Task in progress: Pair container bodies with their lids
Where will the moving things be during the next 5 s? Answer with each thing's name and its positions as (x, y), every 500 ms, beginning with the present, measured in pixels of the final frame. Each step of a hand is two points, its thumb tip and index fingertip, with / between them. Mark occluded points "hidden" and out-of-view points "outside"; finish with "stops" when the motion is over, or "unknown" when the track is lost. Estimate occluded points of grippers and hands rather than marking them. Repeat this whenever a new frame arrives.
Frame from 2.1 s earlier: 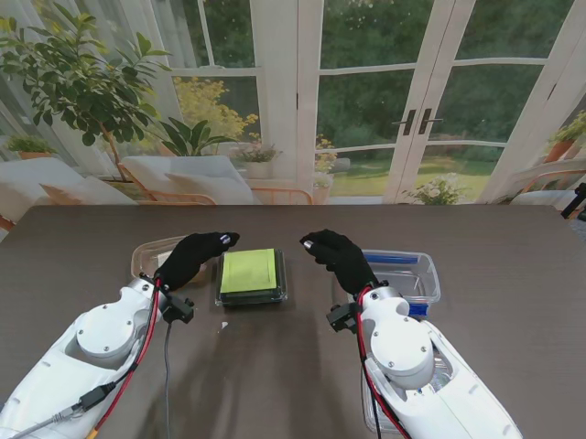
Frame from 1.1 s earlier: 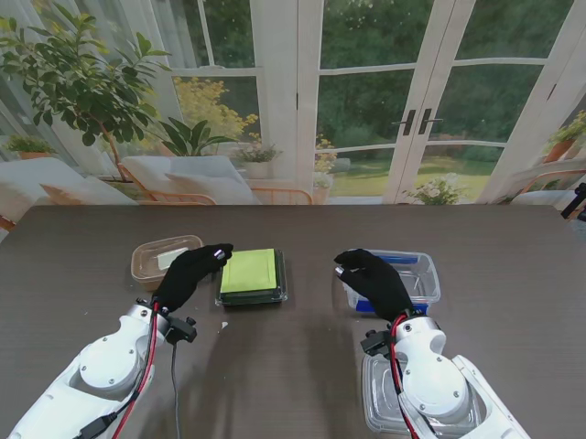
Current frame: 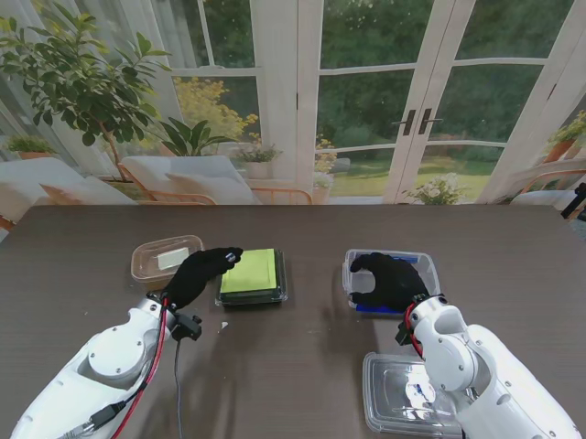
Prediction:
clear container with blue clips: (392, 282) (392, 282) (391, 282) (389, 281) (381, 281) (362, 284) (345, 285) (337, 284) stops
left hand: (233, 256)/(243, 250) (234, 258)/(244, 253) (235, 260)/(244, 255) (235, 262)/(245, 258) (235, 264)/(245, 261) (233, 265)/(244, 263) stops
right hand: (350, 296)/(351, 269) (359, 306)/(358, 275) (364, 306)/(359, 281) (360, 304)/(352, 285) (353, 304)/(343, 286) (335, 307)/(325, 288) (320, 308)/(309, 289) (313, 307)/(302, 288) (311, 307)/(300, 288) (320, 305)/(313, 284) (330, 302)/(325, 280)

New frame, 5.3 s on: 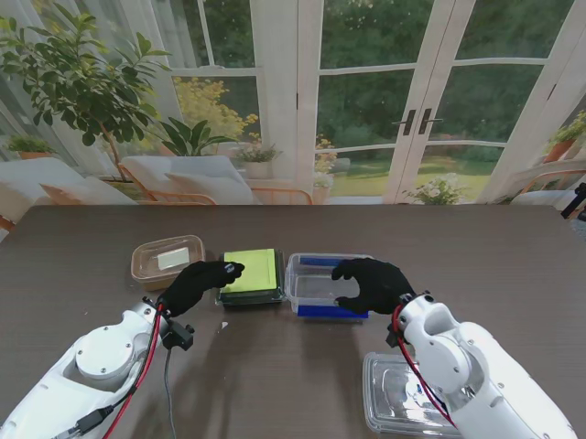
clear lid with blue sticker: (420, 395) (420, 395) (420, 395) (420, 395) (420, 395) (420, 395) (418, 395) (407, 393) (394, 392) (383, 391) (376, 390)
left hand: (233, 267)/(244, 266) (233, 267)/(244, 266) (233, 268)/(244, 267) (233, 268)/(244, 267) (231, 268)/(243, 268) (230, 268)/(241, 268) (228, 268)/(240, 268) (226, 268)/(238, 268) (224, 268)/(236, 268) stops
right hand: (335, 301)/(332, 277) (345, 325)/(345, 306) (356, 351)/(358, 337) (362, 369)/(366, 359) (360, 369)/(363, 359) (356, 367)/(363, 357) (348, 363)/(356, 353) (339, 360)/(346, 351) (326, 359)/(334, 350) (316, 361)/(323, 350) (309, 364)/(316, 351)

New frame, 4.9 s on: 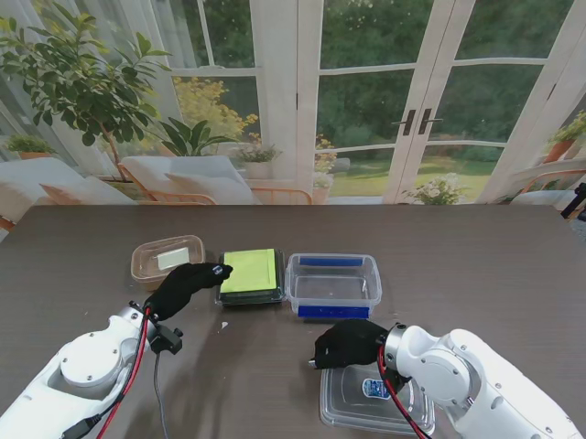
clear lid with blue sticker: (376, 391) (374, 390) (370, 389) (357, 387) (355, 387) (355, 387) (355, 387) (355, 387) (353, 386) (342, 381) (331, 375)
left hand: (221, 269)/(233, 268) (221, 269)/(233, 268) (221, 269)/(232, 268) (220, 269)/(232, 268) (221, 266)/(232, 263) (231, 294)/(245, 292) (247, 316)/(263, 313) (262, 331)/(280, 329) (271, 342)/(290, 340) (274, 346)/(292, 347) (274, 347)/(289, 346)
right hand: (309, 363)/(317, 350) (309, 370)/(314, 354) (303, 370)/(309, 353) (296, 367)/(299, 352) (299, 353)/(298, 344) (332, 350)/(332, 341) (356, 360)/(360, 348) (375, 370)/(382, 355) (382, 373)/(392, 363) (371, 370)/(380, 360) (362, 363)/(369, 354)

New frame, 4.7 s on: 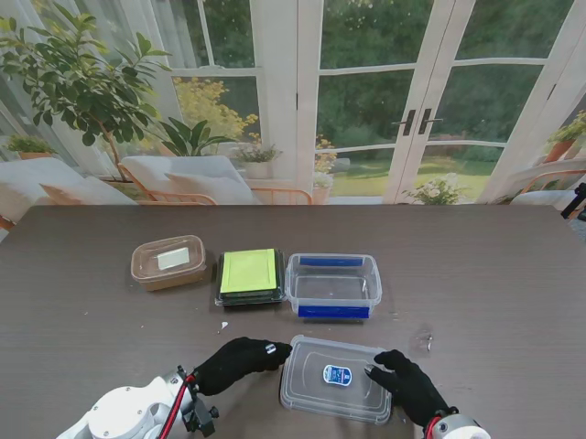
clear lid with blue sticker: (337, 379) (329, 372) (323, 367) (322, 364) (323, 360) stops
left hand: (275, 348)/(292, 348) (273, 345)/(288, 344) (272, 343)/(286, 342) (272, 342)/(285, 341) (273, 341)/(287, 340) (273, 340)/(285, 338) (271, 339)/(281, 337) stops
right hand: (366, 369)/(375, 359) (359, 360)/(366, 351) (353, 353)/(360, 344) (353, 346)/(359, 338) (353, 340)/(360, 332) (354, 335)/(363, 327) (356, 329)/(366, 322) (358, 324)/(370, 317) (355, 324)/(368, 319) (353, 325)/(365, 321) (351, 326)/(364, 322)

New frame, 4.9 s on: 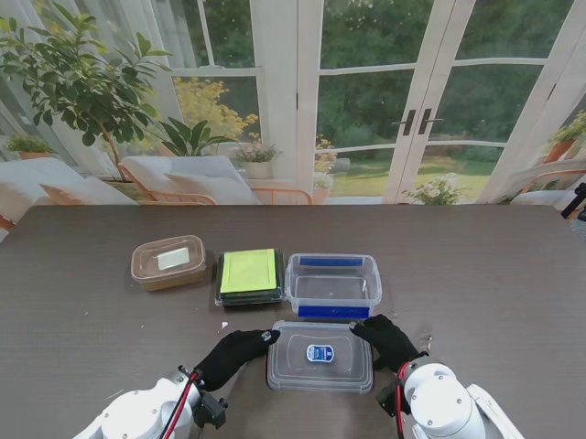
right hand: (351, 326)/(363, 322) (352, 329)/(366, 324) (351, 330)/(365, 326) (350, 332)/(363, 328) (349, 334)/(362, 330) (349, 334)/(362, 331) (348, 338)/(361, 335) (348, 339)/(361, 336) (347, 339)/(360, 336) (348, 336)/(361, 333) (350, 333)/(363, 329)

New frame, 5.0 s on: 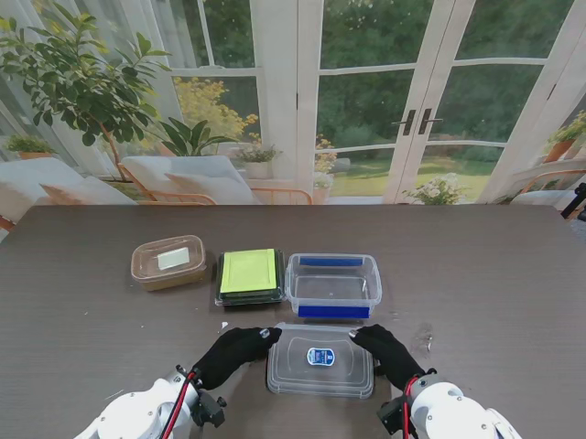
left hand: (268, 332)/(281, 330) (264, 332)/(275, 330) (260, 331)/(269, 330) (261, 341)/(265, 345) (264, 347)/(265, 350) (263, 350)/(262, 354) stops
right hand: (350, 333)/(363, 329) (356, 332)/(365, 328) (362, 331)/(368, 327) (370, 337)/(366, 332) (374, 341)/(369, 336) (378, 351)/(377, 344) (375, 354)/(375, 349) (373, 355)/(373, 349) (371, 355)/(371, 350) (369, 357)/(369, 352) (368, 360)/(367, 356)

